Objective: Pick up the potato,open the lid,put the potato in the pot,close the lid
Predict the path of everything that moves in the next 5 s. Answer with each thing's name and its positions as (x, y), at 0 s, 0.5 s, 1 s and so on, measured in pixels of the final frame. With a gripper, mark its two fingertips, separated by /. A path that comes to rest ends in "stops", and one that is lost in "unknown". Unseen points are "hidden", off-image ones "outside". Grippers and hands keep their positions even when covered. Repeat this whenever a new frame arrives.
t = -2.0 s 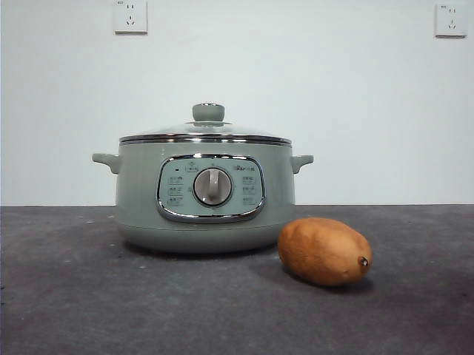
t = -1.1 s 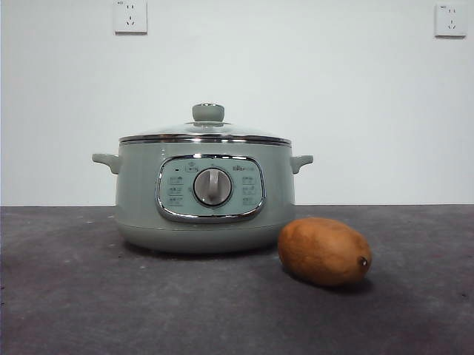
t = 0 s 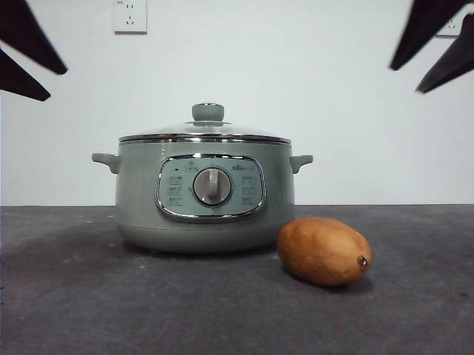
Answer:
orange-brown potato: (324, 251) (324, 251) (324, 251) (331, 240) (361, 189) (437, 126) (451, 129) (441, 125) (415, 98) (326, 38) (250, 85)
glass pot lid with green knob: (206, 129) (206, 129) (206, 129) (206, 129) (206, 129) (206, 129) (206, 129) (206, 129) (200, 115) (160, 74) (94, 81)
left gripper: (47, 98)/(64, 72) (51, 121)/(93, 72) (60, 118)/(101, 68) (66, 109)/(108, 64) (80, 84)/(129, 47) (166, 90)/(212, 71) (194, 113)/(242, 106) (195, 113)/(229, 111) (191, 96)/(217, 97) (152, 51)/(177, 51) (88, 59)/(114, 60)
right gripper: (393, 68)/(419, 91) (327, 135)/(399, 171) (297, 219)/(370, 228) (298, 245)/(375, 244) (333, 191)/(404, 180) (414, 129)/(473, 111) (429, 131)/(473, 112) (418, 129)/(473, 111) (389, 99)/(454, 87) (297, 32)/(360, 40) (220, 101)/(265, 110)

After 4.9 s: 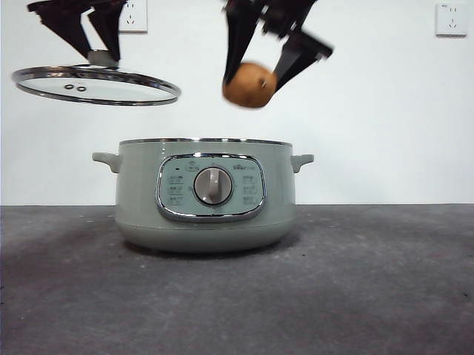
glass pot lid with green knob: (96, 81) (88, 80) (84, 80) (86, 80) (110, 81) (160, 79) (201, 107) (203, 125) (205, 126) stops
left gripper: (91, 59)/(117, 60) (81, 59)/(106, 59) (77, 59)/(102, 58) (80, 59)/(105, 58) (102, 57)/(129, 57) (148, 52)/(177, 51) (189, 85)/(217, 83) (194, 106)/(221, 104) (195, 109)/(222, 108) (197, 112)/(223, 112) (189, 111)/(237, 104)
right gripper: (227, 84)/(272, 92) (203, 145)/(247, 153) (184, 175)/(237, 183) (175, 140)/(238, 154) (214, 55)/(283, 81) (329, 6)/(392, 28) outside outside outside outside outside

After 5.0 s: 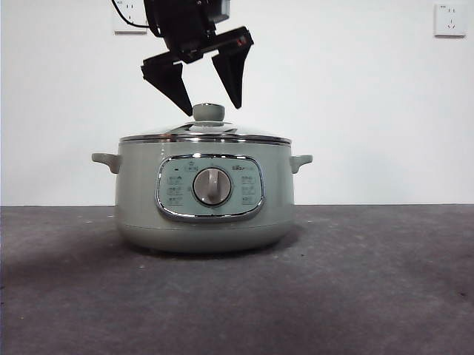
left gripper: (190, 115)/(238, 108) (153, 18)/(203, 0) outside outside outside outside outside outside outside outside outside

